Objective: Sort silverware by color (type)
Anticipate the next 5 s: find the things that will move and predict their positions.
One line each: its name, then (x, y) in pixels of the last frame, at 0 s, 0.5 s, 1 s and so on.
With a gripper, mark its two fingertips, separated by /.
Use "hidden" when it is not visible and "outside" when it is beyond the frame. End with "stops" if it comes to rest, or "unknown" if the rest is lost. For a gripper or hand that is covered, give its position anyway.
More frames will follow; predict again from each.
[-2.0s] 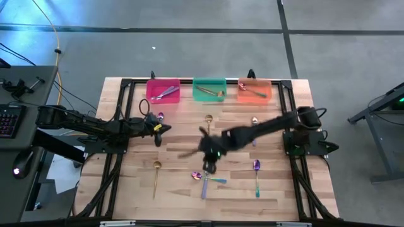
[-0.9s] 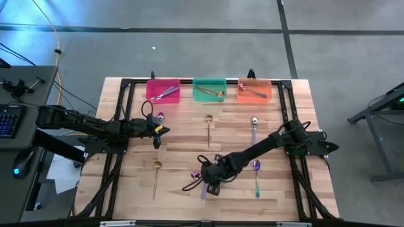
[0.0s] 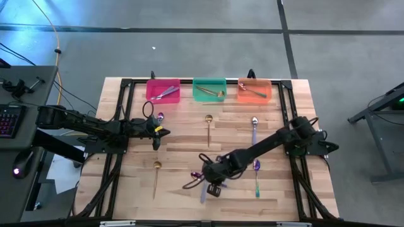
iridescent spoon: (208, 180) (230, 130) (249, 96) (256, 88) (255, 90) stops
gold spoon: (209, 130) (209, 130) (209, 130) (209, 130) (209, 130) (209, 130) (209, 130) (209, 130) (209, 130) (209, 125) (210, 119)
robot's left gripper: (170, 132)/(170, 132) (171, 132)/(171, 132) (171, 125)/(171, 125) (168, 115)/(168, 115) (168, 114)/(168, 114) (166, 112)/(166, 112) (163, 112)/(163, 112) (161, 118)/(161, 118) (158, 115)/(158, 115) stops
robot's right gripper: (210, 181)/(210, 181) (228, 135)/(228, 135) (251, 94)/(251, 94) (257, 89)/(257, 89) (254, 90)/(254, 90) (252, 90)/(254, 88) (232, 93)/(234, 91) (213, 114)/(217, 113) (207, 123)/(212, 122) (207, 125)/(210, 124) (206, 117)/(206, 117)

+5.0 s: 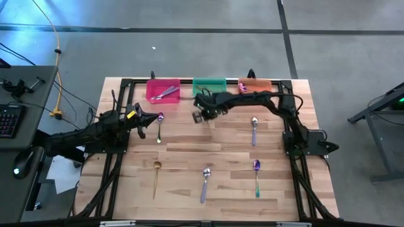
gold spoon: (210, 119) (210, 109) (210, 100) (211, 90) (209, 84) (210, 81) (213, 87) (213, 91) (213, 91) (213, 91) hidden
robot's right gripper: (206, 117)/(206, 117) (201, 93)/(201, 93) (205, 77)/(205, 77) (206, 85)/(206, 85) (204, 82)/(204, 82) (201, 73)/(201, 73) (210, 85)/(210, 85) (209, 82)/(211, 78) (202, 77)/(205, 74) (186, 99)/(186, 98) (174, 106)/(174, 106)

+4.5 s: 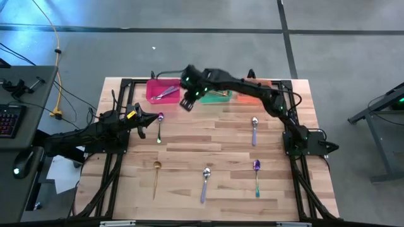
robot's right gripper: (186, 99)/(186, 98) (174, 106)/(174, 106) (170, 106)/(170, 106) (168, 105)/(168, 105) (169, 103)/(169, 103) (171, 110)/(171, 110) (169, 122)/(169, 122) (176, 129)/(176, 129) (194, 127)/(194, 127) (222, 145)/(222, 145) (249, 167)/(251, 166)

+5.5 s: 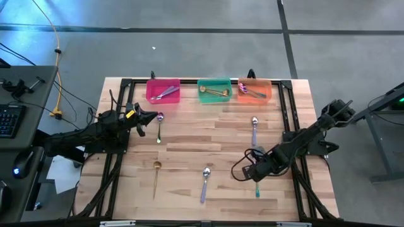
silver spoon: (254, 131) (254, 131) (254, 131) (254, 131) (252, 129) (242, 125) (224, 128) (198, 144) (192, 148) stops
robot's left gripper: (158, 113)/(158, 113) (156, 109)/(156, 109) (158, 110)/(158, 110) (161, 114)/(161, 114) (161, 114)/(161, 114) (162, 115)/(162, 115) (163, 110)/(163, 111) (171, 112)/(171, 114) (183, 133)/(183, 134) (191, 143)/(189, 147) (191, 145)/(190, 149)
robot's right gripper: (254, 173)/(258, 172) (248, 164)/(249, 163) (242, 124)/(242, 124) (255, 122)/(260, 121) (253, 128)/(257, 128) (251, 127)/(251, 127) (227, 113)/(227, 113) (222, 109)/(222, 109) (222, 112)/(222, 112) (236, 104)/(236, 104) (242, 102)/(242, 102)

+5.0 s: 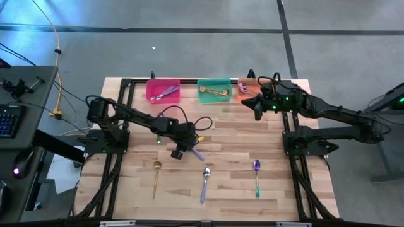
silver spoon: (192, 148) (181, 128) (170, 108) (161, 91) (161, 91) (162, 93) stops
robot's left gripper: (191, 145)/(190, 149) (188, 147)/(188, 147) (178, 122)/(178, 122) (158, 90)/(158, 90) (158, 93)/(158, 93) (158, 91)/(159, 92) (166, 95)/(166, 95) (164, 120)/(166, 120) (159, 130)/(164, 129) (157, 130)/(161, 129) (159, 128)/(159, 128)
robot's right gripper: (242, 102)/(242, 102) (242, 102)/(242, 102) (241, 102)/(241, 102) (240, 101)/(240, 101) (240, 101)/(240, 101) (241, 99)/(241, 99) (240, 99)/(240, 99) (235, 98)/(235, 98) (229, 99)/(229, 99) (225, 99)/(225, 99) (225, 99)/(225, 99)

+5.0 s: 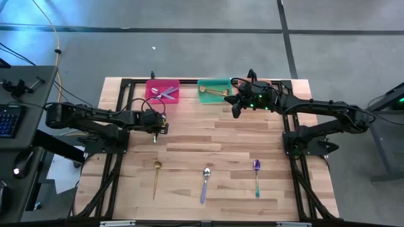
iridescent spoon: (159, 126) (169, 122) (180, 111) (187, 106) (198, 106) (204, 106) (208, 100) (220, 92) (242, 84) (253, 87) (253, 91)
robot's left gripper: (159, 128)/(159, 128) (169, 123)/(169, 123) (183, 109)/(183, 109) (189, 108)/(189, 108) (199, 109)/(199, 109) (207, 109)/(207, 109) (206, 106)/(206, 107) (205, 106)/(205, 106) (204, 111)/(205, 112) (203, 117)/(203, 117) (202, 121)/(202, 121)
robot's right gripper: (225, 99)/(225, 99) (225, 100)/(225, 100) (219, 104)/(220, 104) (204, 105)/(204, 103) (202, 105)/(202, 103) (199, 103)/(200, 102) (199, 98)/(199, 98) (213, 85)/(213, 85) (238, 81)/(238, 81) (256, 83)/(256, 83) (250, 85)/(250, 85)

